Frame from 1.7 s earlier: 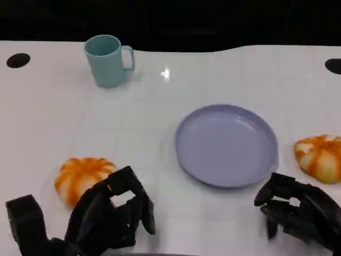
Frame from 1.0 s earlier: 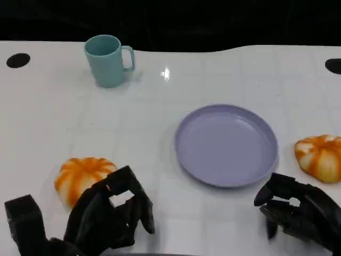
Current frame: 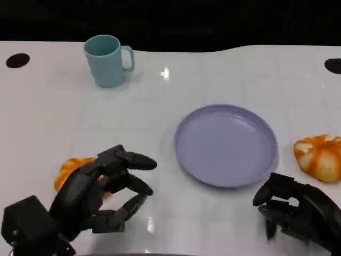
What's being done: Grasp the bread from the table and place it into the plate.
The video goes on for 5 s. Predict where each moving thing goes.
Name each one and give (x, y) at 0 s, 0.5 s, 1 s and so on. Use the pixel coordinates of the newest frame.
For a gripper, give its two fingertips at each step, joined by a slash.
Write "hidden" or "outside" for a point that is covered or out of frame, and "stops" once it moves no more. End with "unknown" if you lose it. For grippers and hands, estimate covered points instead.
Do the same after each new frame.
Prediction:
orange striped bread roll: (86, 183) (86, 183) (86, 183) (86, 183) (86, 183) (86, 180) (85, 177) (85, 169) (102, 143) (134, 119) (170, 111)
left gripper: (146, 195)/(156, 165) (128, 201)/(142, 154) (109, 206)/(129, 142) (100, 207)/(121, 150) (93, 207)/(115, 162) (94, 201)/(112, 166) (97, 195)/(111, 169) (99, 187)/(109, 165) (115, 160)/(125, 139) (148, 141)/(156, 119) (183, 135)/(191, 115)

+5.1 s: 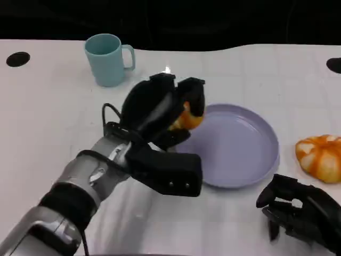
orange striped bread roll: (177, 110) (206, 115) (218, 125) (218, 139) (217, 145) stops
left gripper: (190, 134)/(198, 115) (217, 139)/(228, 121) (230, 148)/(241, 131) (231, 157)/(252, 116) (227, 163)/(249, 110) (219, 166)/(238, 110) (211, 170)/(226, 110) (197, 177)/(207, 143) (181, 183)/(188, 162) (165, 192)/(172, 177) (155, 195)/(160, 184)

